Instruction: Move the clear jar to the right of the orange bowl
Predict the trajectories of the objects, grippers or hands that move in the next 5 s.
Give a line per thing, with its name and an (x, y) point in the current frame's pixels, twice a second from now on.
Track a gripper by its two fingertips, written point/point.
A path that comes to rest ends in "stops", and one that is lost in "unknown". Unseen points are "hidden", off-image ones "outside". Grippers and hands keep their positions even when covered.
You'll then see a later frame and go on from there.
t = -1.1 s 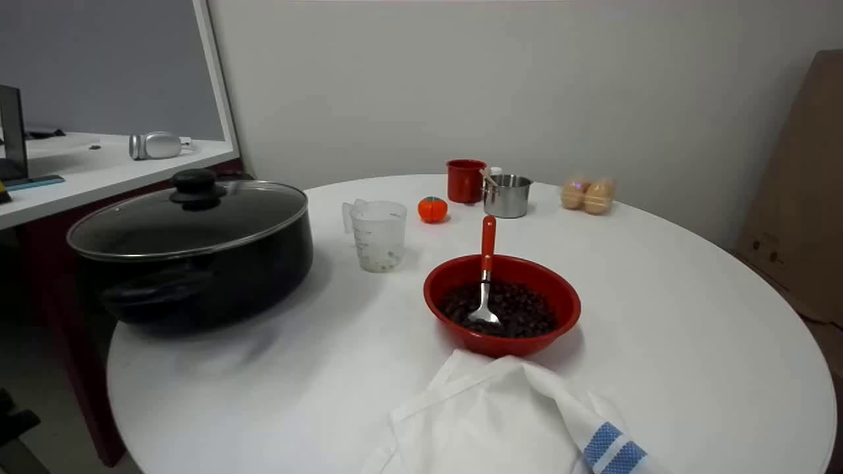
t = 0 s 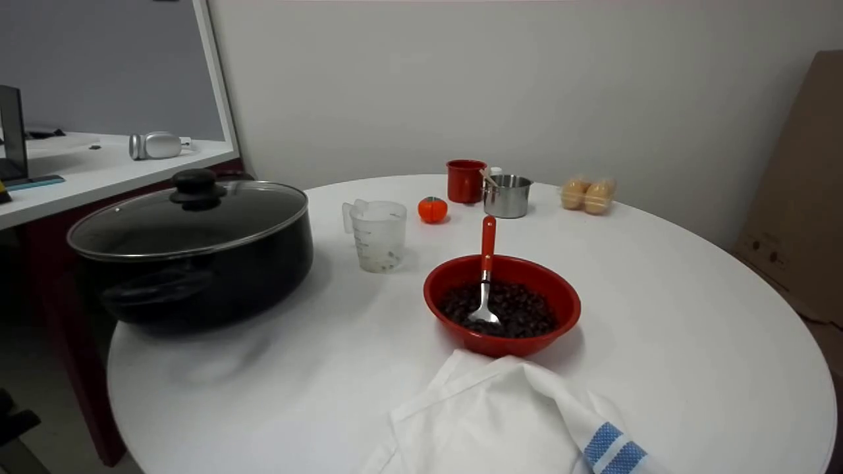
gripper: outside (377, 27)/(320, 47) (411, 110)/(362, 114) (432, 162)/(385, 162) (439, 200)/(390, 198) (424, 214)/(378, 212) (419, 217)/(402, 217) (425, 214)/(414, 214) (434, 208)/(396, 208) (444, 206)/(404, 205) (428, 214)/(395, 212)

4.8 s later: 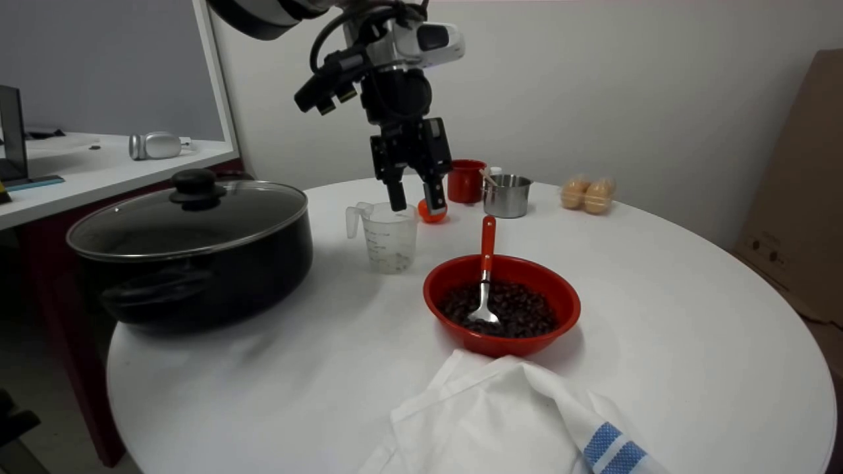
clear plastic measuring cup: (389, 237) (389, 237) (388, 238) (401, 218) (443, 158) (504, 107) (625, 101) (657, 190) (689, 278) (665, 330) (659, 328)
gripper: (436, 213)/(400, 211) (415, 222)/(393, 219) (401, 231)/(398, 231) (397, 199)/(396, 199) (407, 138)/(406, 137) (510, 68)/(509, 68) (653, 56)/(651, 56) (731, 151)/(730, 151) (710, 253)/(709, 252) (689, 312)/(687, 310) (686, 314)/(671, 294)

